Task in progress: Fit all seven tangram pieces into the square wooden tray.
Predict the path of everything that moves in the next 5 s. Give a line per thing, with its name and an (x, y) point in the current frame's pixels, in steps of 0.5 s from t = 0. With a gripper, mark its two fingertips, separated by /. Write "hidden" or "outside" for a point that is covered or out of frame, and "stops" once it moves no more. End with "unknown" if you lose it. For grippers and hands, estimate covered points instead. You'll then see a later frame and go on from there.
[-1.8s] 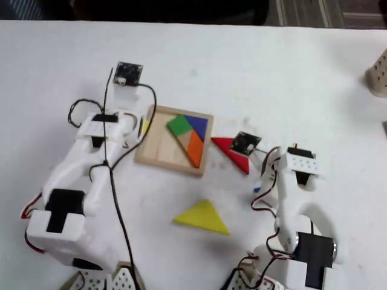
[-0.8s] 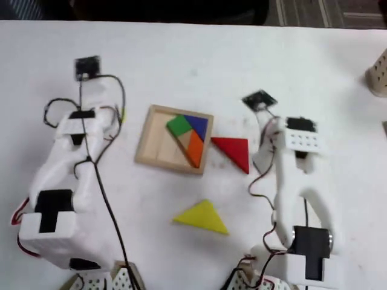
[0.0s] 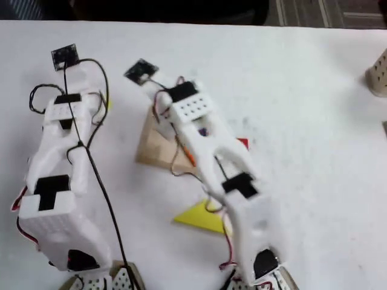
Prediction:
left gripper: (99, 110)/(107, 108) (99, 110)/(107, 108) (99, 110)/(107, 108) (103, 113)/(110, 111) (123, 128)/(130, 128) (151, 136)/(159, 137) (164, 130)/(172, 132) (161, 125)/(169, 126) (157, 123)/(165, 125) (153, 121)/(161, 123) (154, 122)/(162, 124)
right gripper: (160, 130)/(167, 124) (148, 130)/(156, 123) (152, 120)/(162, 112) (162, 119)/(173, 111) (193, 156)/(203, 147) (210, 172)/(219, 164) (213, 173)/(222, 166) stops

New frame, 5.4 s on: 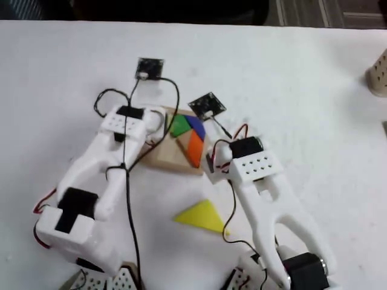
small blue triangle: hidden hidden (158, 123) (159, 123) (160, 124) hidden hidden (160, 129) (159, 134) hidden hidden
left gripper: (157, 125)/(165, 127) (155, 116)/(164, 117) (147, 103)/(155, 103) (152, 110)/(160, 111) (162, 117)/(169, 119) (155, 127)/(163, 129) (156, 127)/(164, 128) (158, 123)/(166, 125) (158, 135)/(165, 137) (159, 150)/(168, 151) (163, 153)/(171, 155)

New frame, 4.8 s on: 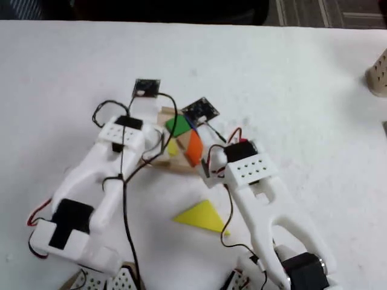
square wooden tray: (174, 140) (174, 140) (173, 140) (172, 140) (171, 140) (171, 140) (171, 140) (171, 140) (168, 142) (163, 160) (161, 170)
small blue triangle: hidden hidden hidden hidden hidden hidden (151, 129) (150, 135) (144, 148) (140, 174) (138, 183)
green square: (178, 125) (177, 125) (174, 123) (173, 123) (174, 122) (174, 122) (174, 123) (174, 123) (170, 126) (162, 144) (161, 153)
purple triangle: (198, 125) (198, 125) (197, 125) (195, 126) (195, 127) (195, 127) (195, 127) (195, 127) (192, 128) (187, 145) (187, 154)
orange parallelogram: (195, 148) (195, 148) (194, 148) (192, 150) (190, 150) (190, 150) (190, 150) (190, 150) (187, 152) (184, 170) (183, 179)
small natural wood triangle: (184, 140) (184, 140) (183, 140) (182, 139) (180, 139) (180, 139) (180, 139) (180, 139) (177, 141) (173, 160) (171, 170)
left gripper: (163, 152)/(171, 153) (162, 155)/(170, 156) (159, 151)/(167, 153) (152, 146)/(160, 148) (159, 139)/(167, 141) (162, 129)/(170, 131) (165, 119)/(172, 120) (154, 127)/(162, 129) (145, 143)/(153, 144) (141, 170)/(149, 171) (138, 174)/(146, 175)

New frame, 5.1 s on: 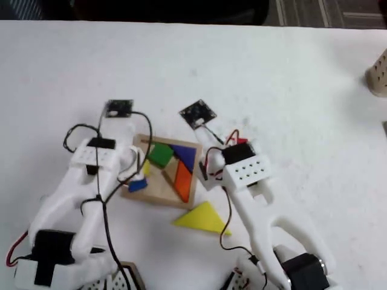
square wooden tray: (161, 171) (161, 171) (161, 171) (162, 171) (164, 172) (164, 172) (164, 172) (164, 172) (164, 172) (173, 192) (174, 196)
small blue triangle: (137, 184) (136, 180) (136, 179) (137, 180) (138, 180) (139, 181) (139, 181) (139, 181) (139, 181) (149, 204) (150, 210)
green square: (161, 155) (161, 155) hidden hidden hidden hidden hidden hidden (153, 181) (165, 202) hidden
small natural wood triangle: (171, 171) (171, 171) hidden hidden (171, 184) (171, 184) (171, 186) (172, 188) (173, 190) (184, 211) hidden
large yellow triangle: (204, 220) (204, 220) (204, 220) (204, 220) (204, 221) (204, 221) (204, 221) (204, 221) (204, 221) (218, 240) (221, 243)
left gripper: (137, 173)/(146, 175) (128, 161)/(136, 161) (123, 159)/(132, 158) (121, 159)/(130, 158) stops
right gripper: (206, 182)/(215, 174) (191, 190)/(200, 182) (173, 192)/(181, 183) (162, 190)/(170, 182) (162, 188)/(170, 180) (164, 180)/(172, 172) (164, 181)/(172, 173) (164, 184)/(172, 176) (163, 187)/(171, 179) (168, 203)/(176, 195) (165, 220)/(172, 212)

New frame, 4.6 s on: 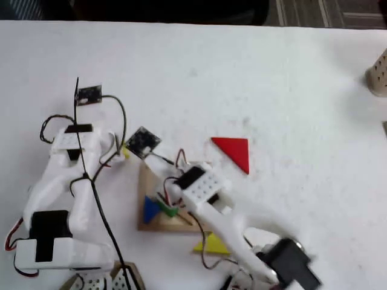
small blue triangle: (151, 209) (149, 210) (149, 201) (151, 179) (151, 179) (151, 179) (153, 176) (156, 172) (155, 175) (154, 180) (153, 185)
green square: (167, 206) hidden hidden hidden hidden hidden hidden (174, 197) stops
left gripper: (119, 158)/(128, 156) (119, 158)/(128, 156) (119, 158)/(128, 156) (119, 158)/(128, 156) (119, 158)/(128, 156) (119, 158)/(128, 156) (119, 158)/(128, 157) (120, 158)/(128, 157) (130, 164)/(138, 164) (142, 172)/(150, 173) (151, 179)/(159, 180)
right gripper: (169, 207)/(177, 199) (164, 224)/(171, 215) (164, 222)/(170, 214) (171, 194)/(178, 186) (167, 201)/(174, 193) (155, 193)/(162, 181) (161, 190)/(167, 179) (166, 187)/(172, 177) (175, 183)/(182, 171) (186, 177)/(194, 164) (195, 173)/(203, 159)

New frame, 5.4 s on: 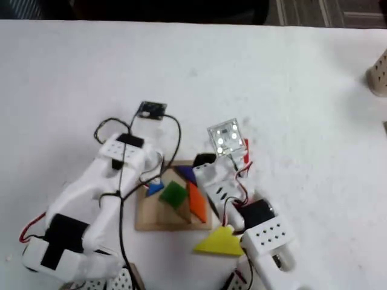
square wooden tray: (173, 195) (181, 200) stops
small blue triangle: (154, 187) hidden (172, 185) hidden hidden (169, 179) (173, 178) (177, 177) (176, 176) (173, 175) hidden
green square: (174, 195) (183, 199) stops
purple triangle: (193, 174) (201, 180) hidden hidden hidden hidden hidden (197, 178) stops
orange parallelogram: (197, 202) (204, 212) (204, 212) (204, 212) (204, 212) (203, 211) (203, 210) (203, 209) stops
small natural wood triangle: (184, 211) (190, 217) stops
large yellow triangle: (221, 243) (227, 249) stops
left gripper: (150, 180)/(158, 182) (164, 188)/(172, 192) (157, 198)/(164, 201) (161, 214)/(168, 218) (158, 207)/(166, 210) (150, 194)/(158, 197) (156, 199)/(163, 202) (158, 190)/(166, 192) (156, 180)/(164, 183) (162, 185)/(169, 187) (177, 192)/(185, 196)
right gripper: (195, 173)/(203, 159) (195, 173)/(203, 159) (193, 176)/(200, 162) (191, 178)/(199, 164) (191, 178)/(199, 164) (190, 178)/(199, 164) (193, 176)/(201, 163) (202, 170)/(209, 159) stops

